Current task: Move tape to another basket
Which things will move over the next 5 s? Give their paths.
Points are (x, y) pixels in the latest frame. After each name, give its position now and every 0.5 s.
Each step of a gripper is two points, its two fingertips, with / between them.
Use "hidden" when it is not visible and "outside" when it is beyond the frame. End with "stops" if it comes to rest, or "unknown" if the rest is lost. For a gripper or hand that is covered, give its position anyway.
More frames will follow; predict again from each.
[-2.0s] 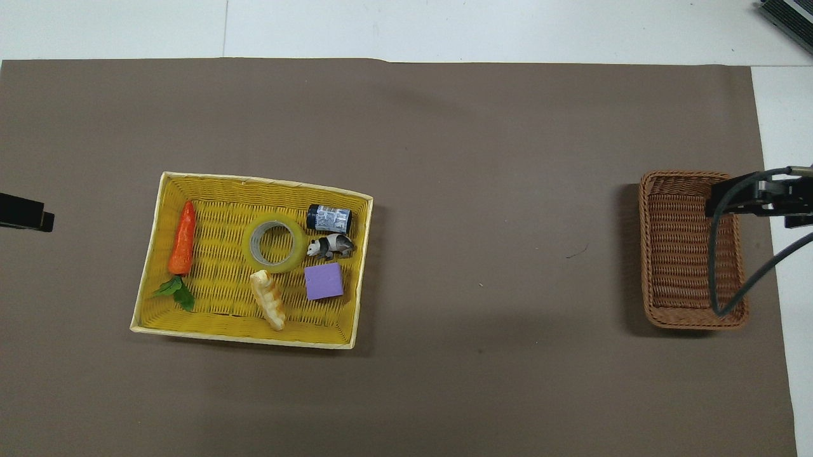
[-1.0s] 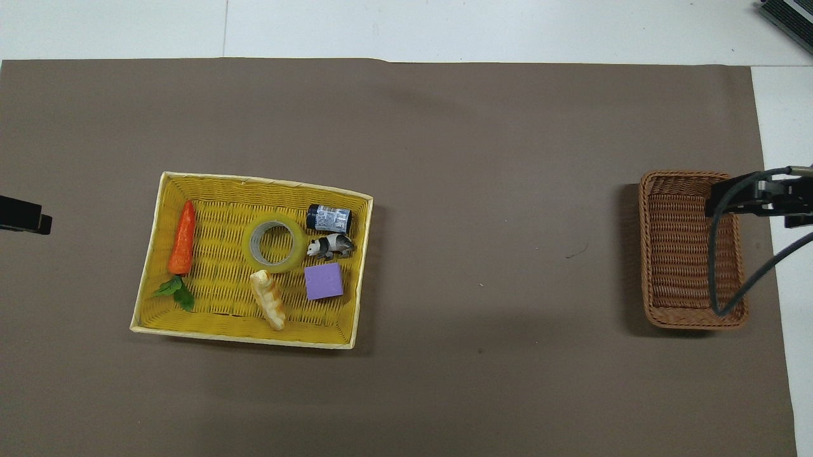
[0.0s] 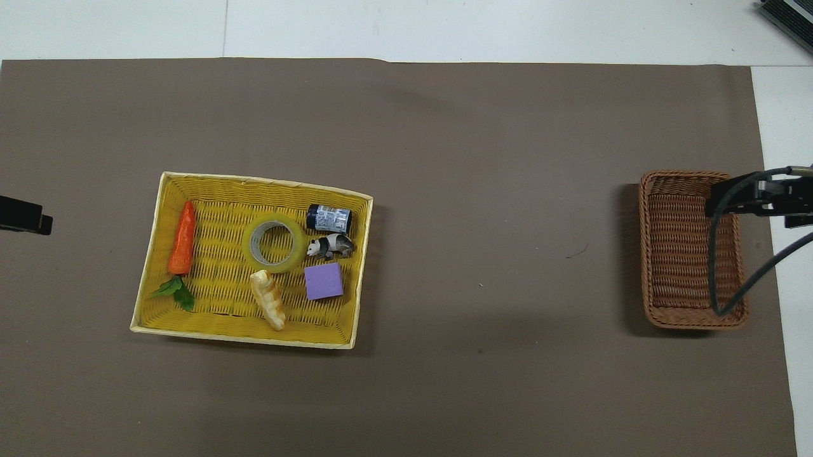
yellow tape roll: (274, 241) (274, 241) (274, 241) (274, 241) (274, 241) (274, 241) (274, 241) (273, 233) (269, 215) (242, 201) (196, 204)
toy croissant: (268, 300) (268, 300) (268, 300) (268, 300) (268, 300) (268, 300) (268, 300) (273, 295) (286, 285) stops
robot's left gripper: (42, 225)/outside (42, 224)/outside (62, 221)/outside (104, 218)/(41, 217) (172, 209)/(115, 210) (250, 209)/(201, 212) (268, 228)/(223, 230) (269, 237)/(247, 238) (254, 218)/(243, 218) (227, 202)/(214, 203) (176, 206)/(160, 207)
robot's right gripper: (787, 218)/(712, 208) (787, 218)/(712, 208) (787, 218)/(712, 208) (787, 218)/(712, 208) (787, 218)/(712, 208) (787, 218)/(712, 208) (787, 218)/(712, 208) (790, 218)/(714, 208) (801, 212)/(726, 199) (741, 205)/(676, 193) (607, 197)/(551, 184)

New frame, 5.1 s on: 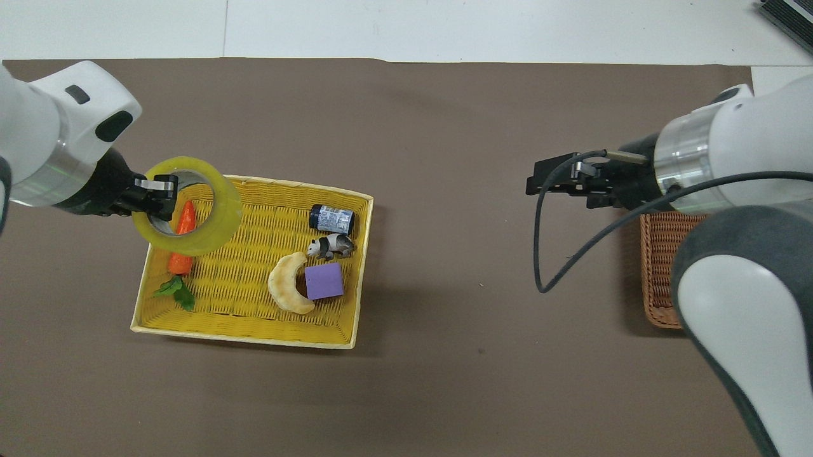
yellow tape roll: (187, 206) (198, 219) (284, 213) (350, 217) (394, 205) (421, 193) (423, 186) (434, 177) (481, 168) (612, 168) (691, 222)
robot's left gripper: (167, 211)/(151, 212) (152, 235)/(135, 237) (277, 222)/(263, 225) (340, 230)/(327, 234) (375, 212)/(362, 216) (402, 201)/(390, 205) (405, 193)/(392, 197) (409, 177)/(373, 191) (317, 148)/(271, 180) (204, 146)/(155, 173) (96, 179)/(30, 185)
robot's right gripper: (588, 199)/(532, 186) (520, 199)/(468, 181) (464, 185)/(420, 158) (453, 183)/(409, 156) (447, 184)/(402, 165) (450, 186)/(405, 169) (443, 182)/(412, 171) (439, 176)/(433, 174) (490, 171)/(490, 171) (618, 174)/(618, 174) (693, 227)/(693, 227)

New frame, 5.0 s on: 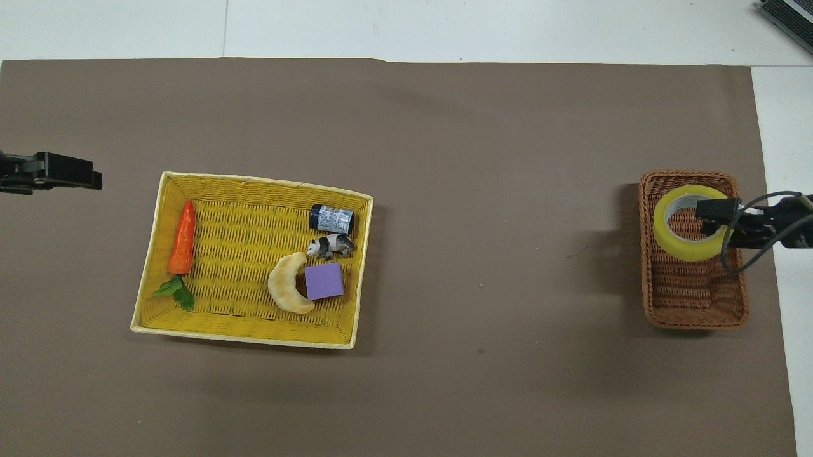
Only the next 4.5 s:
yellow tape roll: (694, 223) (692, 241) (686, 242) stops
robot's left gripper: (93, 180)/(27, 185) (58, 212)/outside (63, 229)/outside stops
robot's right gripper: (693, 228)/(693, 228) (694, 243)/(694, 243) (693, 246)/(688, 244) (723, 229)/(694, 222) (756, 165)/(705, 167) (740, 186)/(681, 176) (709, 210)/(645, 193) (771, 222)/(696, 212) (770, 225)/(697, 213) (784, 229)/(710, 220)

